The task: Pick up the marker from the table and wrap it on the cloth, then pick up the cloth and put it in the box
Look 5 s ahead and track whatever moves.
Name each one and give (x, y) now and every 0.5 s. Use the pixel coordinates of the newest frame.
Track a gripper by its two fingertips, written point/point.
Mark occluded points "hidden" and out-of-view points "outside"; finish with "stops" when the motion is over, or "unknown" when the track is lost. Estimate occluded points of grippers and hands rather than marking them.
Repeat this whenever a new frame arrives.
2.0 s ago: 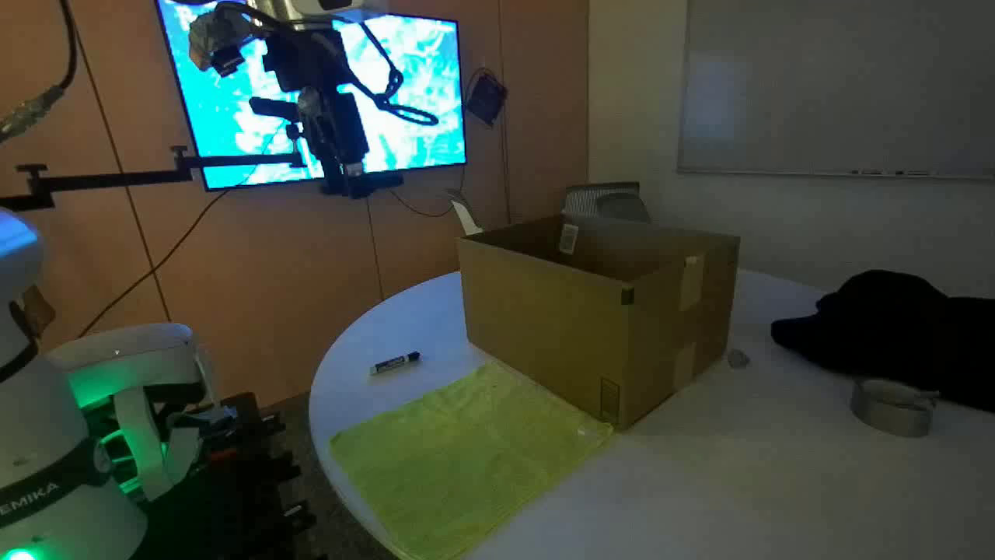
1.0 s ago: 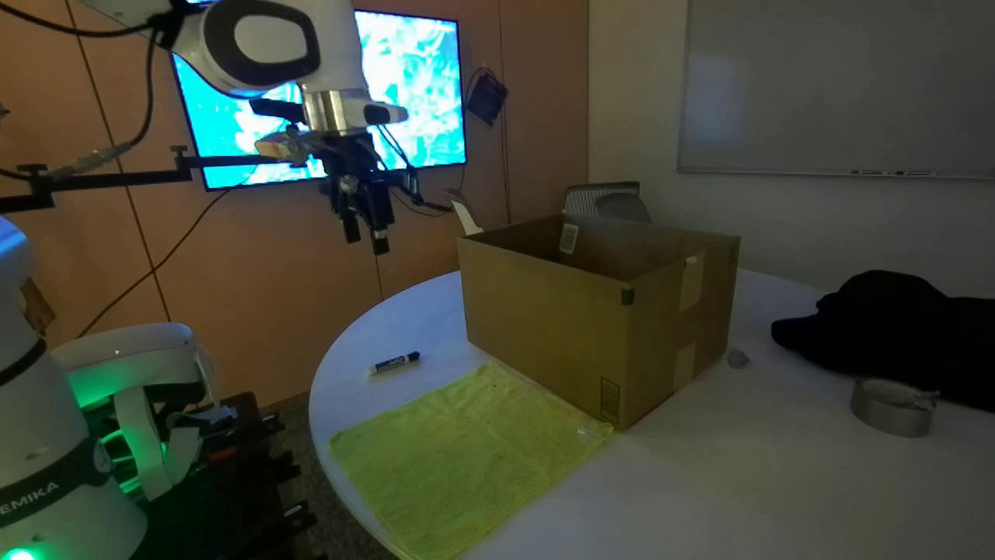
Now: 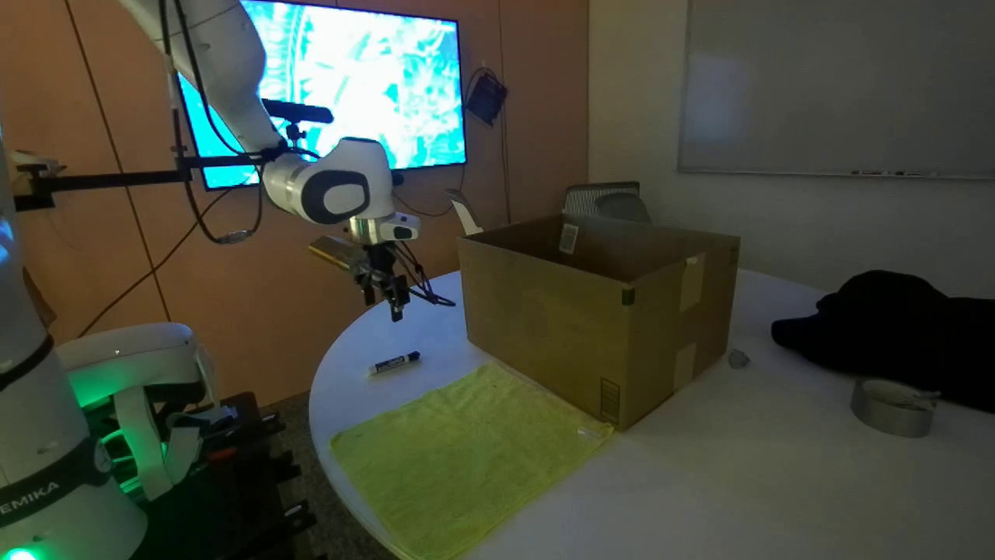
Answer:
black and white marker: (395, 364) (395, 364) (395, 364) (395, 364) (395, 364) (395, 364) (392, 361) (407, 355) (426, 375) (445, 402) (458, 425)
gripper: (397, 319)/(372, 305) (392, 340)/(367, 325) (384, 353)/(359, 338) (386, 364)/(363, 349) (397, 369)/(373, 355) (399, 369)/(383, 361) (394, 365)/(388, 362) (405, 357)/(399, 355) (434, 376)/(427, 373) (456, 404)/(449, 401) (463, 433)/(457, 429)

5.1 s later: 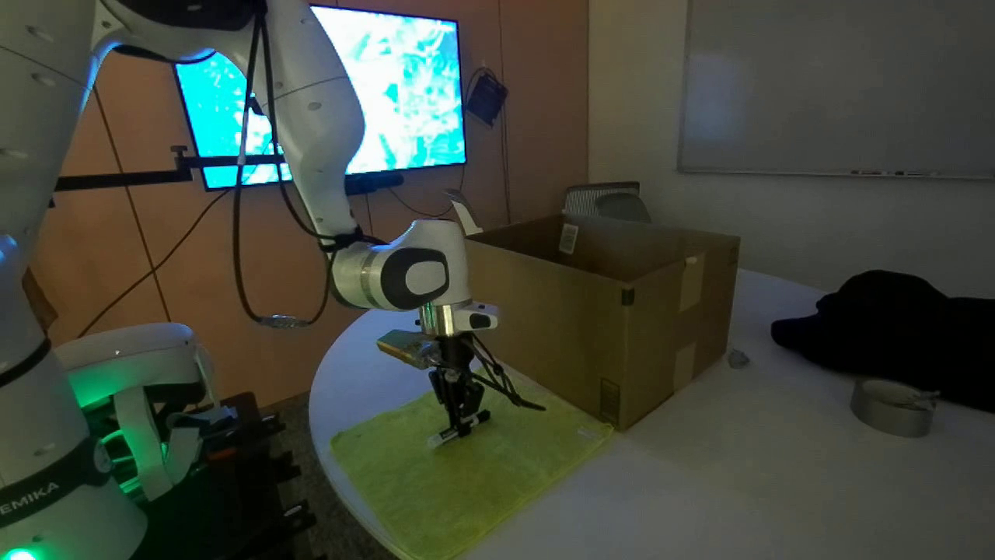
gripper: (464, 434)/(458, 430) (472, 436)/(456, 426) (479, 417)/(451, 401) (440, 403)/(414, 386) (426, 405)/(400, 387) (428, 413)/(401, 395) (428, 415)/(402, 396) (423, 413)/(410, 403) (420, 410)/(419, 409) (440, 390)/(440, 389) (466, 408)/(466, 408)

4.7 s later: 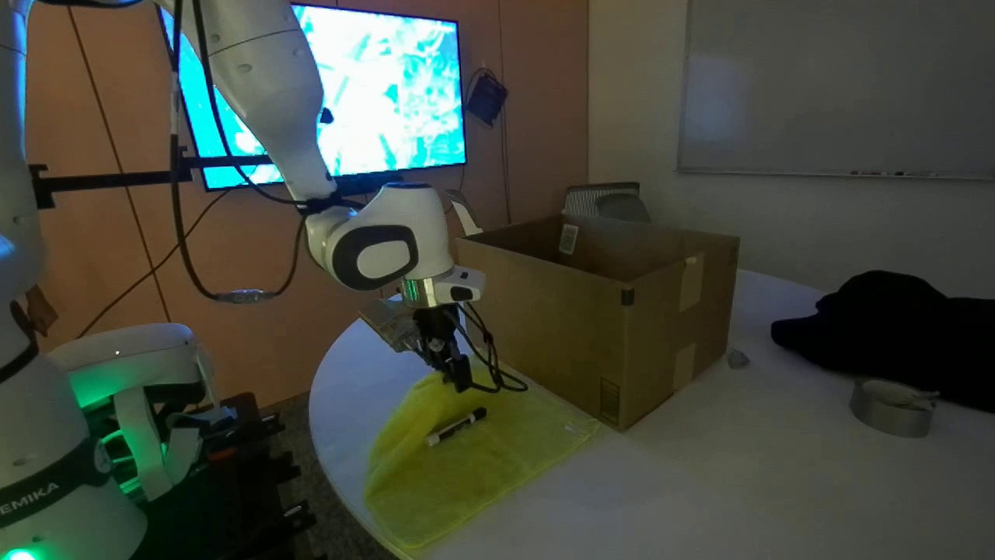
yellow cloth: (466, 454) (468, 461) (470, 467) (470, 467) (470, 467) (470, 467) (470, 467) (470, 467) (472, 465) (477, 461) (492, 450)
gripper: (450, 390)/(450, 389) (467, 417)/(467, 417) (468, 433)/(459, 418) (456, 454)/(440, 419) (415, 469)/(397, 426) (406, 486)/(376, 447) (407, 509)/(371, 475) (406, 522)/(374, 487) (412, 523)/(385, 490) (411, 520)/(400, 506) (429, 500)/(426, 497)

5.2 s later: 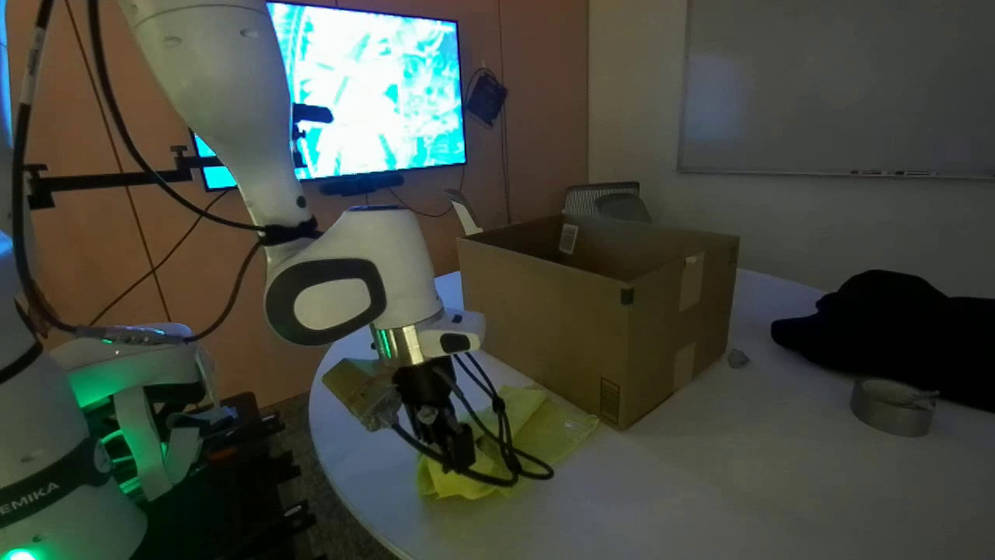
yellow cloth: (501, 445) (520, 421) (525, 412) (529, 409) (530, 402) stops
gripper: (453, 474)/(450, 471) (480, 392)/(478, 390) (500, 374)/(499, 371) (518, 371)/(518, 368) (518, 365)/(519, 354) (515, 356)/(514, 328) (508, 315)/(493, 292) (484, 299)/(458, 281) (485, 321)/(455, 307) (500, 359)/(477, 342) (503, 381)/(482, 363)

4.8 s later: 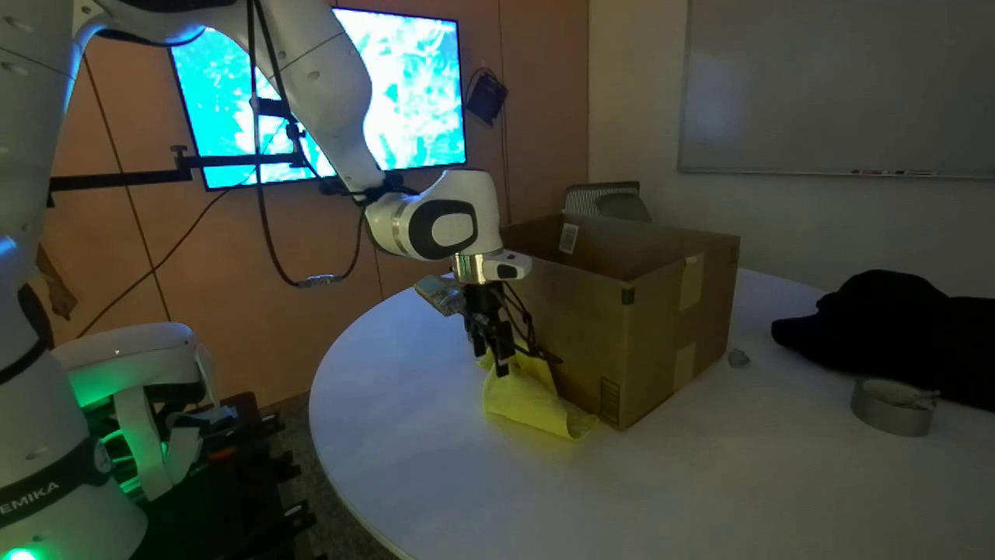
yellow cloth: (530, 395) (532, 400) (533, 404) (536, 402) (538, 401) (524, 407) (518, 345) (510, 248) (506, 209) (527, 222) (567, 255)
gripper: (503, 375)/(481, 357) (507, 390)/(485, 371) (522, 405)/(499, 386) (525, 413)/(506, 396) (526, 415)/(519, 409) (512, 421)/(507, 416) (502, 360)/(495, 356) (495, 253)/(488, 252) (494, 211)/(488, 211) (520, 233)/(514, 233) (565, 270)/(557, 269)

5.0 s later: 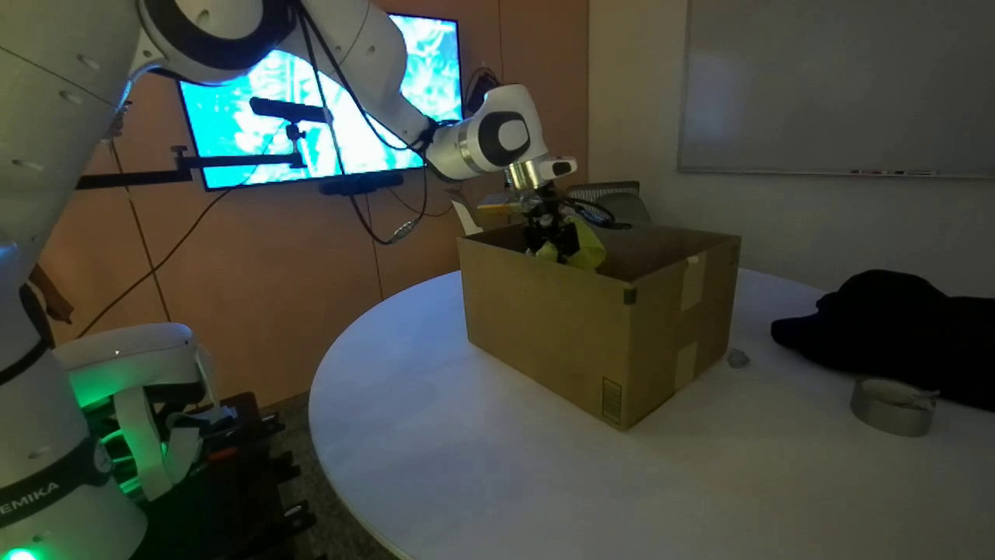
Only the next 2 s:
gripper: (565, 270)/(557, 269) (587, 263)/(561, 261) (585, 223)/(552, 225) (543, 194)/(508, 196) (447, 188)/(419, 187)

